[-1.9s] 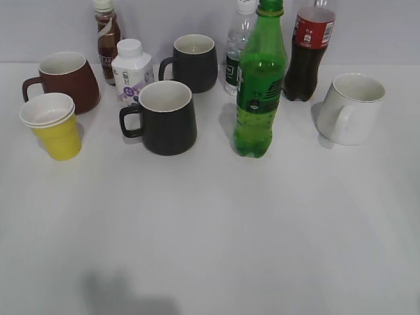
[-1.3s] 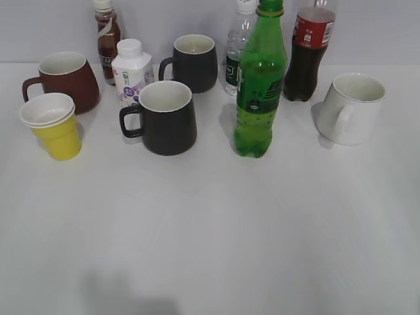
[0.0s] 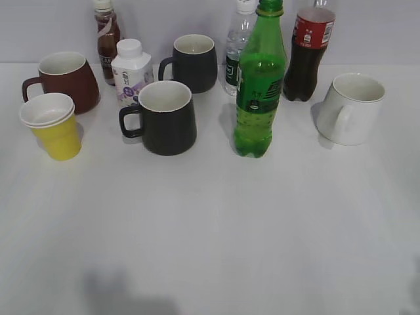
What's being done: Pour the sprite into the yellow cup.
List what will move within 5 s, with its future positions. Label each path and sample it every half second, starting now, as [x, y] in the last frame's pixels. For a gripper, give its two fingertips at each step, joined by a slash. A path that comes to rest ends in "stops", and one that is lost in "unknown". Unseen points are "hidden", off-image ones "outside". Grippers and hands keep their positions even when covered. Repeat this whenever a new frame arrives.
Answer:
yellow paper cup: [53, 125] [53, 125] [53, 125] [53, 125] [53, 125] [53, 125] [55, 124] [65, 115] [59, 111] [74, 133] [122, 143]
green Sprite bottle: [260, 83] [260, 83] [260, 83] [260, 83] [260, 83] [260, 83] [260, 83] [260, 83] [260, 83] [261, 81] [261, 68]
robot's left gripper: outside outside outside outside outside/[37, 140] [30, 156]/[72, 165] [47, 129]/[86, 136] [63, 109]/[90, 113] [57, 105]/[81, 108] [81, 124]/[101, 131] [138, 150]/[154, 166]
robot's right gripper: outside outside [398, 44]/outside [339, 72]/[376, 59] [320, 63]/[360, 53] [296, 67]/[338, 58] [286, 84]/[324, 75] [268, 103]/[303, 92] [247, 102]/[280, 89] [230, 96]/[259, 86] [231, 100]/[251, 89]

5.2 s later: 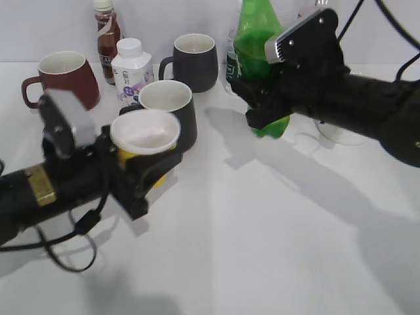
yellow paper cup: [146, 148] [172, 133] [176, 140] [181, 147] [184, 154] [187, 160] [190, 166] [190, 168] [190, 169] [188, 161] [164, 134]
green Sprite bottle: [262, 62] [253, 68] [250, 73] [248, 79] [246, 82] [244, 80] [243, 80] [243, 80] [243, 79] [247, 73] [253, 54]
robot's left gripper: [161, 137]/[177, 154] [187, 122]/[203, 141] [194, 132]/[210, 154] [197, 136]/[212, 159] [200, 142]/[214, 166] [204, 148]/[217, 174] [207, 155]/[219, 182] [208, 157]/[219, 185] [208, 158]/[219, 185] [207, 149]/[220, 175] [192, 127]/[208, 147]
robot's right gripper: [236, 83]/[257, 67] [238, 85]/[251, 56] [241, 87]/[247, 56] [242, 88]/[245, 57] [242, 85]/[242, 54] [242, 83]/[241, 52] [240, 78]/[239, 47] [240, 77]/[238, 47] [240, 77]/[238, 47] [241, 75]/[243, 43] [237, 77]/[251, 48]

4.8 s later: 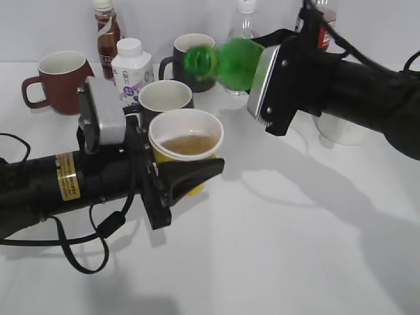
yellow paper cup: [185, 151] [142, 116] [79, 90] [73, 105] [72, 116] [76, 118] stops
green Sprite bottle: [251, 67] [256, 39] [264, 45] [264, 53] [264, 58] [264, 58] [263, 62] [261, 69] [259, 76] stops
robot's left gripper: [205, 140]/[218, 164] [162, 104]/[181, 119] [95, 84]/[119, 91] [57, 95]/[81, 99] [81, 114]/[102, 118] [80, 121]/[110, 128] [70, 136]/[102, 144] [56, 148]/[90, 157] [38, 158]/[69, 158] [8, 173]/[45, 170] outside
robot's right gripper: [240, 77]/[248, 46] [234, 64]/[253, 40] [237, 60]/[260, 48] [236, 71]/[258, 61] [237, 70]/[259, 61] [237, 70]/[259, 61] [233, 89]/[254, 79] [228, 87]/[259, 75] [237, 105]/[268, 96] [258, 128]/[291, 120] [302, 131]/[341, 123]

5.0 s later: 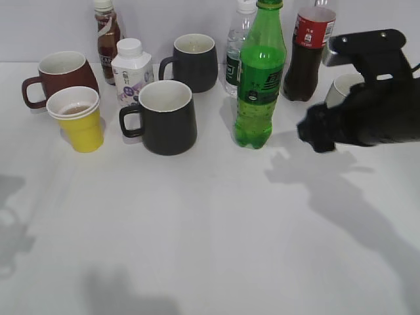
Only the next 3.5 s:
robot's right gripper: [302, 131]/[341, 123] [353, 211]/[393, 188] outside outside stops

